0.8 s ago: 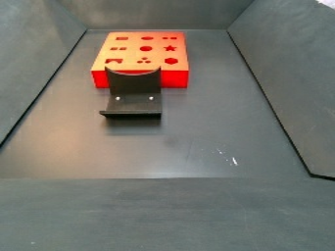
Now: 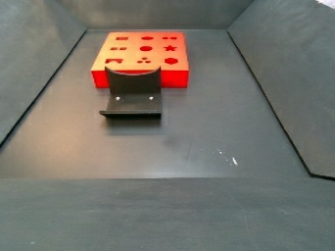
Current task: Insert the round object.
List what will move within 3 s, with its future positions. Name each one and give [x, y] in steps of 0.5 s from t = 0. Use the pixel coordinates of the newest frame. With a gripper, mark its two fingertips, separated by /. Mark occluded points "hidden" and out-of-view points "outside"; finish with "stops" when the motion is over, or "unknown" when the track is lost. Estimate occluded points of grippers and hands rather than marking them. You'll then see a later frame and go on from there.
green cylinder peg: hidden [157, 6] [143, 11] [137, 17] [140, 25] [144, 28] [147, 32]
robot gripper: outside outside outside [128, 8]/[144, 9] [131, 20]/[148, 20] [136, 23]/[152, 23] [139, 28]/[154, 28]

